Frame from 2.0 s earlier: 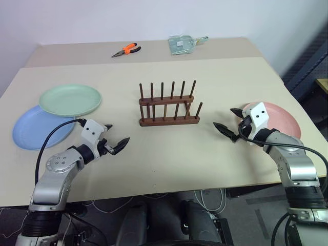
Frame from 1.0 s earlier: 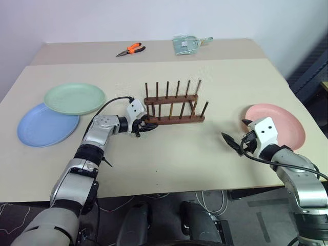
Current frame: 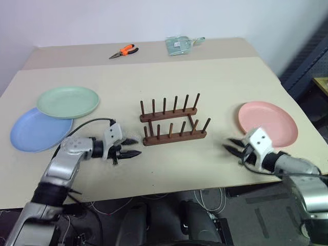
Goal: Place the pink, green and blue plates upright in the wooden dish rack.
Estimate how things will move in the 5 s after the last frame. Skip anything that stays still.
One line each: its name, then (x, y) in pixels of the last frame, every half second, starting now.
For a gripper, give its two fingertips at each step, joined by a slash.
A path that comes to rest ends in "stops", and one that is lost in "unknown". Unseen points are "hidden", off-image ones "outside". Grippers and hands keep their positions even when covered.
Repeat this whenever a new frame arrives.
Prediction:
wooden dish rack: (173, 123) (177, 113) (177, 112) (176, 110) (175, 109) (175, 109) (175, 109) stops
pink plate: (268, 124) (272, 127) (270, 122) (268, 117) (252, 87) (212, 71) (203, 76) (204, 86) (207, 90) stops
green plate: (68, 102) (74, 100) (74, 101) (73, 101) (71, 101) (71, 101) (71, 101) (71, 100) (74, 98) (93, 82) (135, 59)
blue plate: (42, 128) (49, 125) (48, 126) (47, 126) (45, 127) (45, 127) (45, 127) (45, 126) (47, 124) stops
left gripper: (138, 142)/(142, 152) (159, 132)/(162, 134) (162, 134)/(164, 136) (164, 136)/(166, 138) (163, 135)/(165, 137) (163, 133)/(165, 135) (126, 120)/(131, 118) (67, 100)/(75, 89) (48, 105)/(54, 101) (72, 89)/(75, 90) (105, 53)/(106, 54)
right gripper: (222, 145)/(228, 139) (197, 132)/(200, 130) (215, 125)/(218, 123) (232, 117)/(236, 116) (235, 88)/(241, 87) (212, 58)/(216, 58) (196, 63)/(204, 54) (178, 79)/(194, 55) (166, 94)/(184, 64) (162, 100)/(177, 69) (156, 99)/(166, 73)

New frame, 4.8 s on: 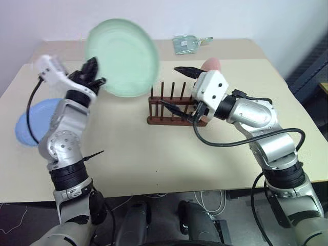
pink plate: (209, 90) (205, 89) (205, 89) (205, 89) (206, 89) (204, 89) (203, 89) (203, 89) (201, 88) (206, 90) (206, 90)
green plate: (122, 58) (154, 60) (154, 60) (154, 60) (164, 44) (169, 44) (173, 65) (178, 88) (176, 88) (181, 89) (181, 89)
blue plate: (47, 122) (43, 125) (43, 125) (43, 125) (43, 124) (43, 125) (42, 126) (42, 126) (39, 127) (47, 122) (96, 68)
left gripper: (94, 58)/(96, 58) (123, 47)/(121, 48) (124, 45)/(122, 47) (124, 44)/(123, 46) (63, 35)/(76, 28) (85, 80)/(106, 82) (132, 115)/(149, 128) (137, 118)/(154, 133) (63, 103)/(86, 100) (41, 124)/(47, 126) (68, 73)/(70, 75)
right gripper: (159, 100)/(174, 68) (152, 96)/(153, 81) (155, 98)/(155, 88) (157, 100)/(157, 96) (162, 86)/(161, 83) (166, 71)/(168, 69) (169, 69)/(177, 67) (172, 73)/(187, 70) (149, 95)/(162, 65) (139, 116)/(149, 82) (137, 117)/(144, 82)

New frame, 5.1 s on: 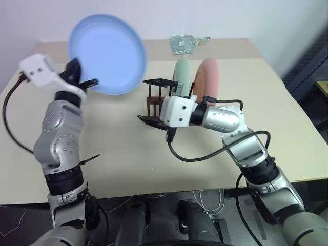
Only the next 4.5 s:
green plate: (180, 89) (186, 90) (191, 90) (192, 90) (189, 90) (188, 90) (189, 90) (188, 89) (188, 89) (180, 89)
blue plate: (108, 54) (127, 51) (142, 47) (142, 25) (143, 61) (148, 82) (152, 87) stops
left gripper: (75, 59)/(77, 60) (83, 49)/(94, 47) (58, 28)/(76, 19) (49, 95)/(72, 89) (92, 111)/(109, 114) (108, 118)/(123, 123) (117, 122)/(131, 129) (139, 130)/(151, 140) (150, 133)/(160, 145) (150, 134)/(161, 146)
right gripper: (137, 116)/(143, 81) (141, 102)/(142, 84) (143, 90)/(142, 86) (132, 52)/(138, 49) (137, 65)/(142, 64) (139, 59)/(151, 62) (152, 49)/(173, 32) (189, 108)/(194, 102) (196, 116)/(197, 114) (187, 108)/(188, 106)

